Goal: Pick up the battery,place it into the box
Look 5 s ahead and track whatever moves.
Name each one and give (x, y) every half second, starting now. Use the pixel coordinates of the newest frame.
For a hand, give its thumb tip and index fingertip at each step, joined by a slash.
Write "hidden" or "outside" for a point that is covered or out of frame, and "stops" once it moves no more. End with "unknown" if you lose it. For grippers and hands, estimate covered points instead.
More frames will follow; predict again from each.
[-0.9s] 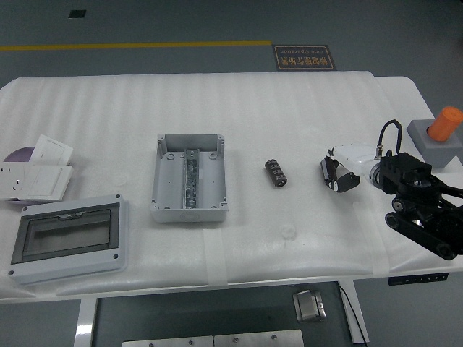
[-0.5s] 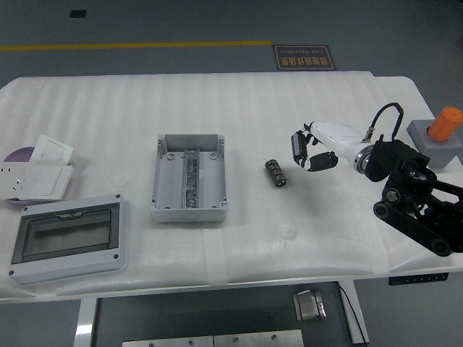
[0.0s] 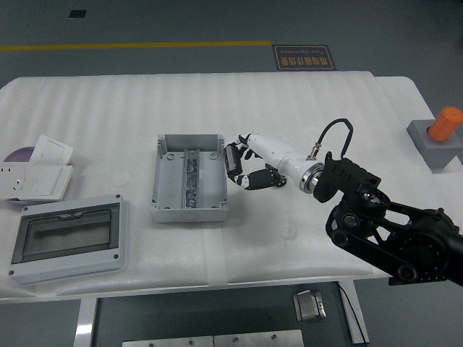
black cylindrical battery: (232, 160) (211, 197) (213, 192) (213, 192) (213, 192) (213, 192) (213, 192) (213, 192) (213, 192) (217, 192) (218, 192)
black cylindrical battery: (276, 173) (276, 173) (276, 173) (276, 173) (276, 173) (276, 174) (267, 172) (226, 162) (199, 174) (203, 186) (204, 187)
white robot hand: (233, 178)/(231, 145) (210, 196)/(208, 150) (250, 176)/(250, 132) (277, 189)/(269, 148) (277, 190)/(268, 150) (278, 191)/(273, 159) (273, 188)/(264, 157) (232, 180)/(222, 145) (199, 181)/(189, 139) (219, 172)/(220, 125) (286, 136)/(304, 98)

